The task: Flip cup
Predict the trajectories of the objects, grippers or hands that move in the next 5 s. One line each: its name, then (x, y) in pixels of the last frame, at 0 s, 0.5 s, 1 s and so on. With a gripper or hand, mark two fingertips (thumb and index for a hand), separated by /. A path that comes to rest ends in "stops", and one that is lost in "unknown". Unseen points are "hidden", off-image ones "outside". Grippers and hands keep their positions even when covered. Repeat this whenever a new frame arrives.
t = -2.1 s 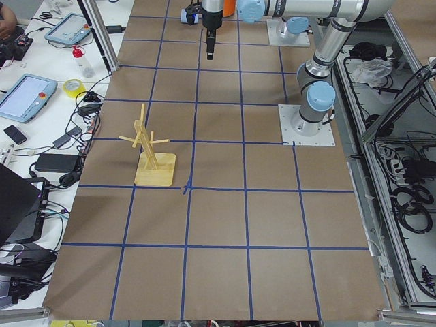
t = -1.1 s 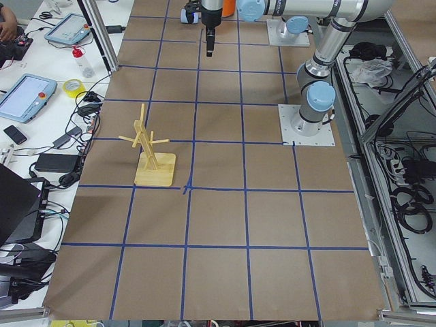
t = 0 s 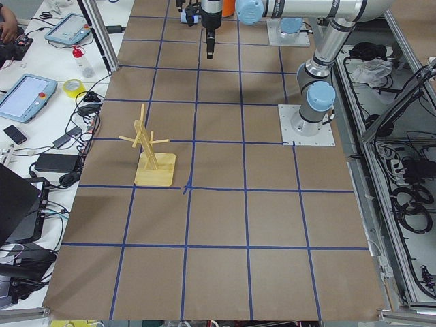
light blue cup: (189, 16) (189, 16) (189, 16) (189, 16) (189, 15) (189, 15) (186, 15) (182, 16) (179, 24) (177, 39) (182, 55)
robot's left gripper: (210, 59)/(209, 46) (210, 59)/(209, 45) (210, 59)/(209, 46) (209, 59)/(209, 46) (210, 59)/(209, 46) (209, 60)/(209, 47) (210, 64)/(209, 52) (209, 72)/(207, 60) (209, 76)/(205, 63) stops
robot's right gripper: (181, 13)/(184, 4) (186, 18)/(188, 9) (187, 21)/(190, 13) (186, 23)/(189, 14) (186, 25)/(188, 18) (187, 22)/(188, 19) (185, 19)/(185, 16) (180, 21)/(180, 18) (179, 31)/(177, 28) (178, 47)/(175, 44) (186, 64)/(182, 62)

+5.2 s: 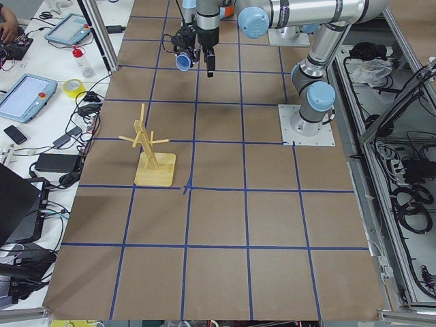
light blue cup: (184, 60) (186, 64) (188, 67) (191, 71) (190, 72) (190, 73) (189, 74) (189, 74) (189, 74) (189, 74) hidden
human hand: (5, 33)/(3, 40) (5, 33)/(3, 40) (5, 33)/(3, 40) (5, 33)/(3, 40) (6, 27)/(7, 34) (7, 20)/(10, 27) (10, 15)/(16, 21) (25, 15)/(30, 20) (39, 16)/(45, 19) (53, 16)/(59, 18) (53, 16)/(59, 19)
robot's left gripper: (210, 77)/(207, 64) (211, 78)/(207, 65) (211, 79)/(207, 65) (211, 79)/(208, 66) (211, 79)/(207, 66) (211, 79)/(208, 66) (211, 79)/(208, 66) (210, 80)/(207, 66) (203, 78)/(200, 62) (191, 76)/(188, 59) (187, 79)/(186, 62)
robot's right gripper: (188, 69)/(184, 67) (193, 82)/(188, 81) (193, 78)/(188, 77) (194, 78)/(188, 77) (198, 78)/(188, 76) (199, 72)/(189, 69) (201, 43)/(187, 39) (200, 8)/(189, 0) outside outside outside

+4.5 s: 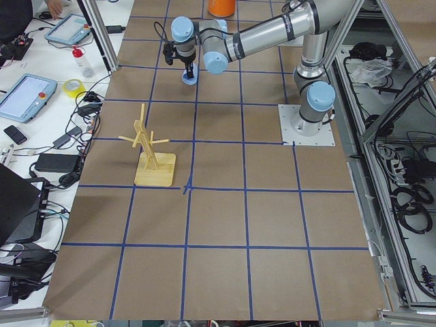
light blue cup: (189, 74) hidden hidden hidden hidden (175, 74) (171, 86) (167, 97) (164, 106) stops
human hand: (53, 16)/(59, 18) (53, 16)/(59, 19) (53, 16)/(59, 19) (53, 16)/(60, 19) (53, 16)/(61, 19) (54, 17)/(62, 20) (58, 18)/(65, 22) (62, 19)/(69, 24) (66, 20)/(72, 26) (68, 24)/(73, 29) (69, 27)/(75, 33)
robot's left gripper: (191, 76)/(189, 59) (187, 79)/(186, 62) (187, 81)/(186, 65) (188, 78)/(188, 63) (186, 70)/(186, 66) (175, 69)/(175, 68) (163, 76)/(163, 75) (162, 95)/(162, 94) (166, 102)/(166, 101) (166, 103)/(167, 99) (168, 99)/(171, 86)

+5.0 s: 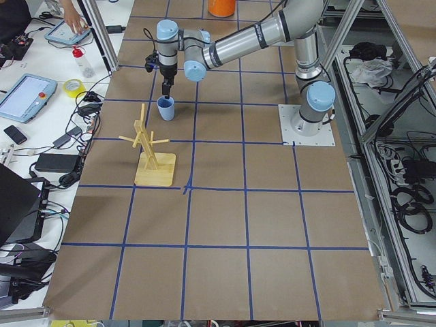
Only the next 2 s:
robot's left gripper: (168, 98)/(172, 85) (177, 72)/(180, 59) (193, 60)/(193, 47) (191, 62)/(192, 48) (190, 63)/(190, 49)

